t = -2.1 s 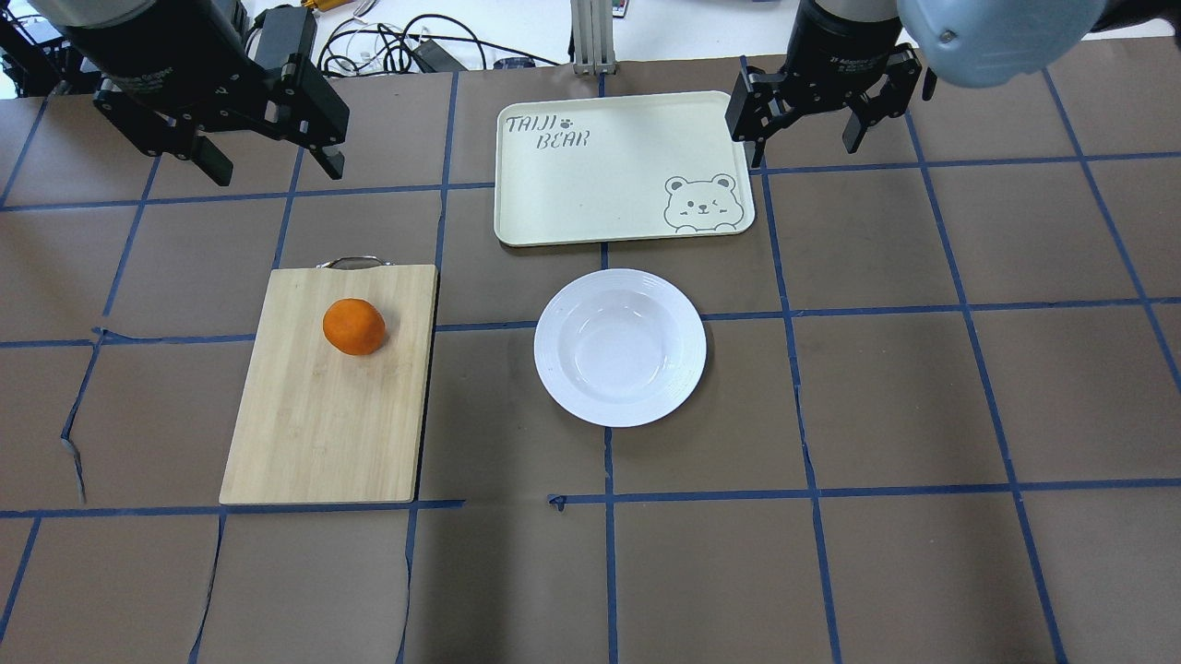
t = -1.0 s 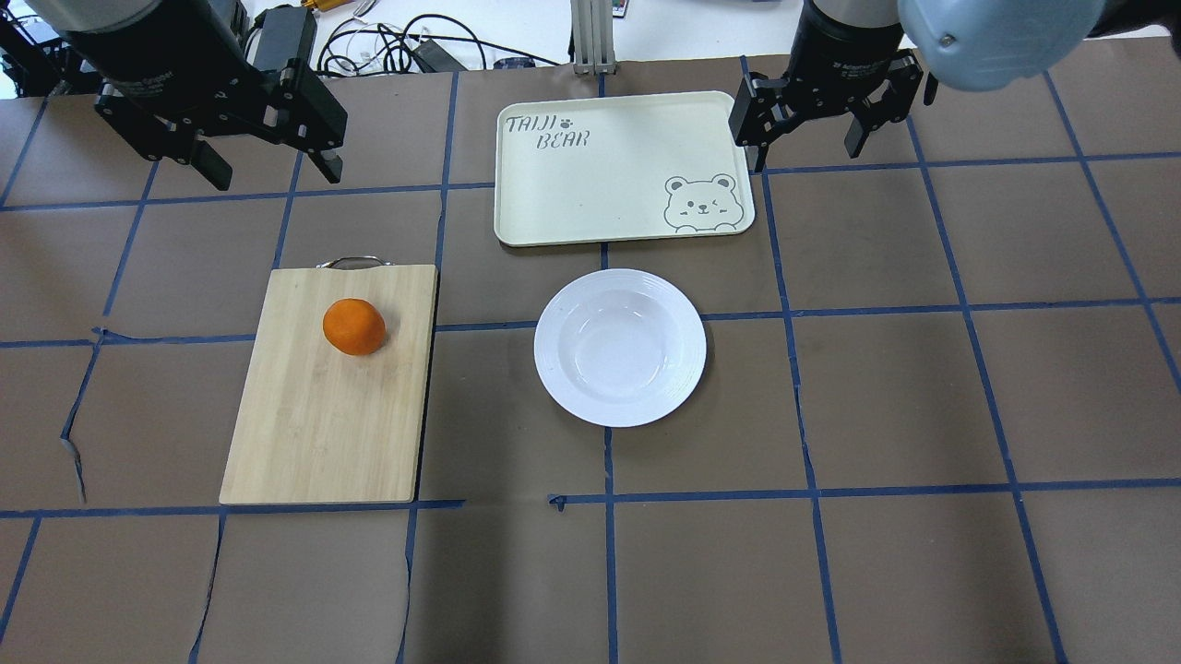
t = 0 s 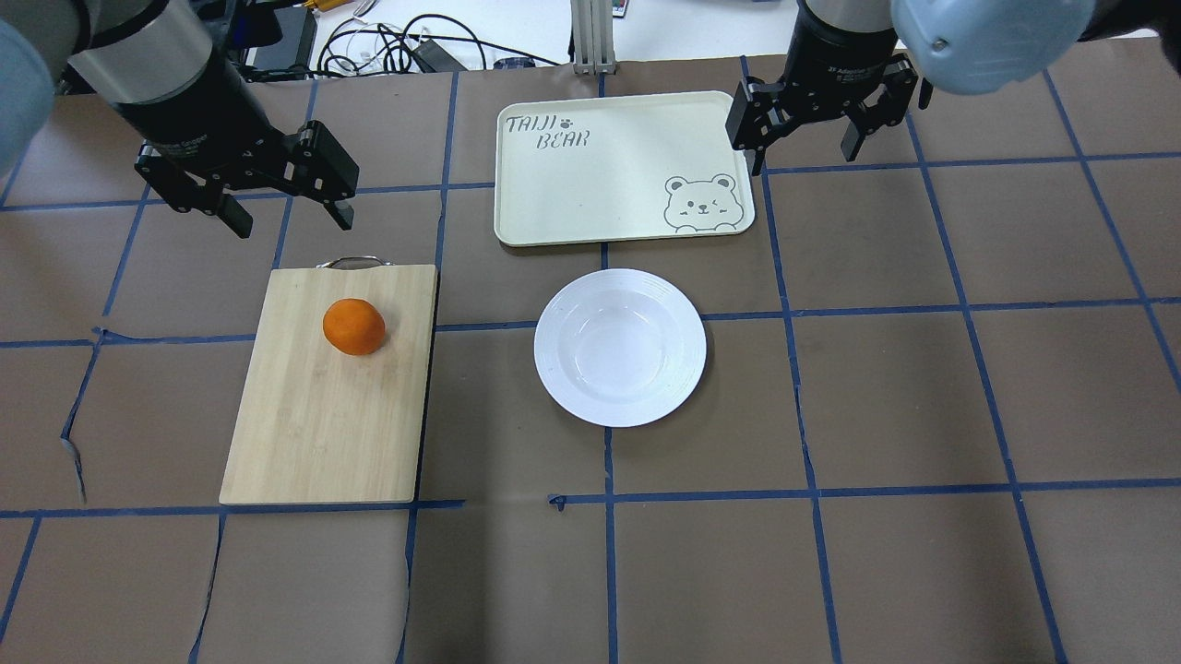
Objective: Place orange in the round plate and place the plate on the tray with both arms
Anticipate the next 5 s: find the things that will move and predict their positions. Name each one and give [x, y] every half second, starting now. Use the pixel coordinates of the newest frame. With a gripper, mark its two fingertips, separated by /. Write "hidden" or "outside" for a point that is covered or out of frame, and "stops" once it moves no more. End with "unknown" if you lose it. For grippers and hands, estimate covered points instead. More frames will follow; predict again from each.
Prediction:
orange: [354, 326] [354, 326] [354, 326] [354, 326] [354, 320] [354, 310] [450, 299] [558, 311] [605, 327] [613, 338] [614, 338]
robot's left gripper: [251, 232]/[344, 224] [268, 228]/[354, 224] [297, 281]/[372, 280] [306, 303]/[375, 307] [324, 320]/[389, 325] [333, 315]/[384, 318] [418, 290]/[471, 287] [555, 308]/[605, 290] [586, 344]/[636, 325] [539, 305]/[603, 282] [390, 264]/[467, 257]

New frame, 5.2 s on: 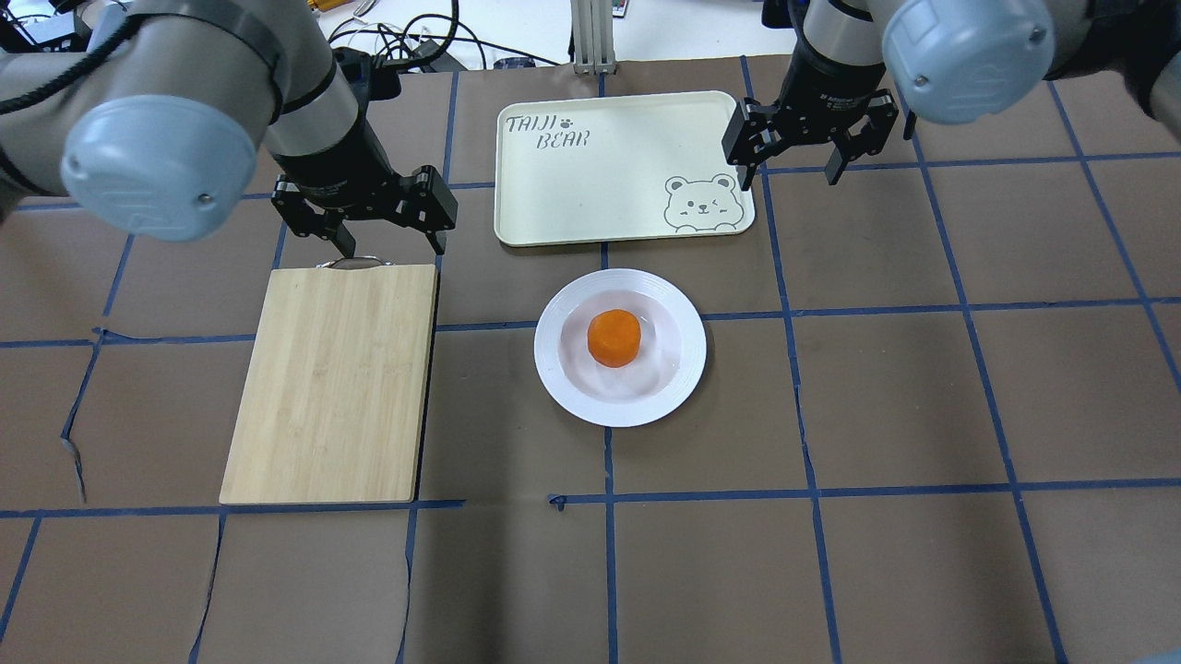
orange: [614, 338] [614, 338] [614, 338] [614, 338] [614, 338] [614, 337] [607, 334] [600, 331] [617, 274] [631, 178] [641, 116]
white round plate: [620, 347] [620, 347] [620, 347] [620, 347] [620, 347] [620, 347] [615, 344] [611, 342] [618, 297] [632, 204] [643, 140]
robot's left gripper: [358, 253]/[440, 248] [324, 186]/[417, 184] [324, 197]/[420, 196] [320, 196]/[417, 188] [314, 197]/[413, 190] [312, 199]/[411, 192] [311, 198]/[410, 190] [309, 193]/[408, 185] [315, 196]/[413, 189] [317, 204]/[414, 197] [320, 205]/[417, 198]
robot's right gripper: [747, 184]/[827, 179] [711, 241]/[778, 247] [675, 302]/[732, 314] [659, 322]/[711, 337] [652, 330]/[704, 347] [645, 338]/[695, 360] [648, 348]/[693, 368] [658, 353]/[671, 361] [666, 320]/[670, 324] [681, 214]/[684, 217] [689, 146]/[693, 150]

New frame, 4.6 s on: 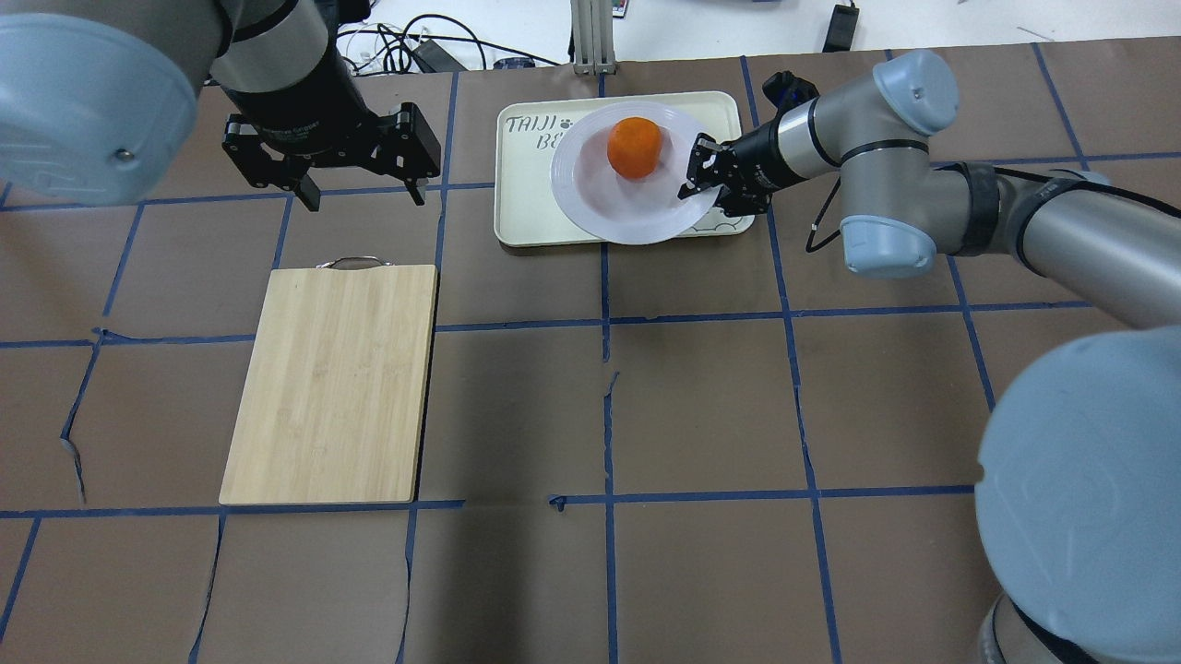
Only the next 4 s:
orange: [635, 148] [643, 102] [636, 117] [622, 133] [616, 150] [610, 168] [623, 175] stops
white round plate: [637, 173] [645, 126] [637, 141] [622, 155] [617, 157] stops
robot's left gripper: [319, 205]/[415, 197] [323, 206]/[419, 199] [317, 206]/[413, 198] [300, 208]/[397, 199] [292, 206]/[389, 196] stops
robot's right gripper: [683, 192]/[686, 196] [690, 141]/[694, 144] [679, 160]/[682, 163] [665, 174]/[669, 177] [660, 173]/[673, 185] [670, 130]/[694, 149] [709, 99]/[740, 114] [754, 104]/[797, 111] [778, 148]/[842, 148]

